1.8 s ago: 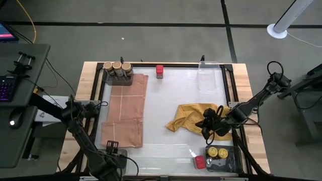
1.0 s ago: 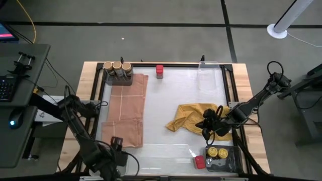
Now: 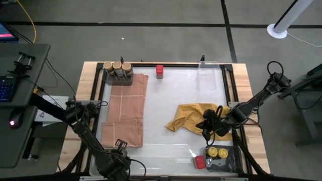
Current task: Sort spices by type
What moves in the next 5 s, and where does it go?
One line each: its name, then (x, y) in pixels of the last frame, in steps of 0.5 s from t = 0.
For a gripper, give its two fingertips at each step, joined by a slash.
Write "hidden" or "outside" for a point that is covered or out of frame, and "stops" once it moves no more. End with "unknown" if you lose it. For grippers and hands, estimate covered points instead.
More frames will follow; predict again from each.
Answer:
robot's left gripper: (117, 155)/(117, 155) (118, 149)/(118, 149) (118, 163)/(118, 163) (116, 159)/(116, 159) (114, 155)/(114, 155) (116, 147)/(116, 147) (137, 100)/(137, 100) (148, 86)/(148, 86) (159, 63)/(161, 65) (161, 62)/(166, 65) (156, 66)/(156, 66)
robot's right gripper: (196, 126)/(196, 126) (196, 126)/(196, 126) (196, 126)/(196, 126) (196, 126)/(196, 126) (196, 126)/(196, 126) (195, 127)/(195, 127) (187, 114)/(187, 114) (179, 88)/(179, 88) (180, 71)/(180, 71) (182, 70)/(182, 70) (182, 72)/(182, 72)

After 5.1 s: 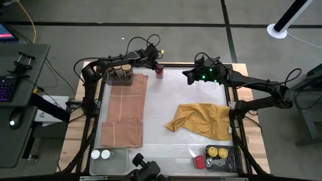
red-capped spice jar: (159, 71) (166, 77) (172, 84) (179, 93) (181, 97) (181, 97) (181, 97) (180, 96) (184, 84) (197, 67) (210, 65)
robot's left gripper: (157, 66)/(157, 66) (161, 69)/(161, 69) (167, 79)/(167, 79) (180, 95)/(180, 95) (164, 77)/(164, 77) (154, 77)/(154, 77) (154, 77)/(154, 77) (153, 76)/(153, 76) (151, 73)/(151, 73) (149, 67)/(149, 67) (150, 67)/(150, 67)
robot's right gripper: (182, 72)/(182, 72) (183, 74)/(183, 74) (183, 75)/(183, 75) (183, 75)/(183, 75) (183, 90)/(184, 85) (184, 99)/(181, 90) (184, 97)/(180, 88) (183, 100)/(178, 92) (183, 90)/(181, 84) (201, 63)/(206, 59) (206, 67)/(212, 66)

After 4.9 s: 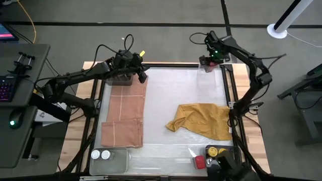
red-capped spice jar: (210, 65) (206, 67) (204, 68) (203, 68) (203, 69) (203, 69) (203, 69) hidden (203, 69) stops
robot's left gripper: (150, 67)/(150, 67) (149, 67)/(149, 67) (149, 67)/(149, 67) (149, 67)/(149, 67) (149, 67)/(149, 67) (149, 67)/(149, 67) (149, 67)/(149, 67) (149, 67)/(149, 67) (150, 75)/(150, 75) (152, 83)/(152, 83) (153, 84)/(153, 84)
robot's right gripper: (207, 66)/(213, 65) (201, 69)/(207, 68) (200, 68)/(207, 67) (200, 66)/(207, 66) (201, 66)/(208, 66) (199, 67)/(208, 66) (201, 63)/(210, 61) (194, 85)/(201, 79) (199, 127)/(198, 116) (194, 170)/(194, 161) (203, 162)/(203, 162)

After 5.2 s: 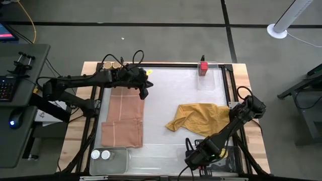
red-capped spice jar: hidden (199, 162) hidden (189, 152) hidden hidden (168, 85) (170, 84) (170, 85) (166, 92) (159, 101)
yellow cloth: (202, 120) (202, 120) (202, 120) (203, 120) (204, 115) (203, 109) stops
robot's left gripper: (153, 84)/(153, 84) (153, 83)/(153, 83) (153, 83)/(153, 83) (153, 85)/(153, 85) (146, 85)/(146, 85) (138, 81)/(138, 81) (142, 85)/(142, 85) (141, 90)/(141, 90) (142, 97)/(142, 97) (145, 104)/(145, 104) (142, 105)/(142, 105)
robot's right gripper: (201, 164)/(201, 164) (199, 161)/(199, 161) (199, 165)/(199, 165) (178, 143)/(178, 143) (164, 104)/(164, 104) (169, 82)/(169, 82) (167, 79)/(167, 79) (173, 74)/(173, 74) (174, 76)/(174, 76) (170, 87)/(170, 87) (165, 103)/(165, 103)

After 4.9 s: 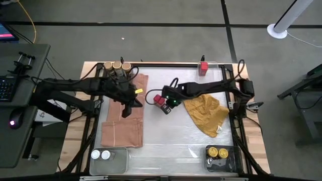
red-capped spice jar: (159, 101) (159, 100) (159, 100) (158, 104) hidden hidden hidden (210, 69) stops
robot's left gripper: (142, 106)/(142, 106) (139, 100)/(139, 100) (136, 99)/(136, 99) (136, 100)/(136, 100) (137, 98)/(137, 98) (154, 80)/(154, 80) (172, 67)/(172, 67) (169, 60)/(169, 60) (161, 61)/(161, 61) (153, 60)/(153, 60) (146, 77)/(146, 77)
robot's right gripper: (168, 104)/(168, 104) (157, 102)/(159, 99) (154, 104)/(160, 95) (155, 106)/(161, 98) (157, 101)/(161, 96) (192, 84)/(197, 80) (211, 71)/(218, 71) (210, 68)/(216, 68) (206, 68)/(214, 69) (206, 59)/(215, 59) (203, 54)/(211, 52)

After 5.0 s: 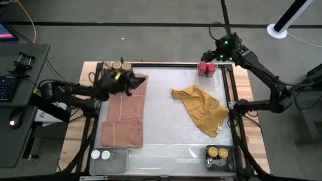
robot's left gripper: (146, 77)/(146, 77) (133, 87)/(133, 87) (130, 94)/(130, 94) (130, 99)/(130, 99) (129, 99)/(129, 99) (126, 96)/(126, 96) (126, 96)/(126, 96) (126, 96)/(126, 96) (126, 96)/(126, 96) (126, 97)/(126, 97) (126, 100)/(126, 100)
robot's right gripper: (203, 54)/(211, 52) (207, 56)/(214, 54) (214, 67)/(220, 66) (222, 68)/(227, 67) (209, 75)/(210, 72) (196, 97)/(194, 93) (196, 109)/(196, 108) (207, 100)/(207, 100) (202, 102)/(202, 102) (199, 109)/(199, 109) (204, 102)/(204, 102)

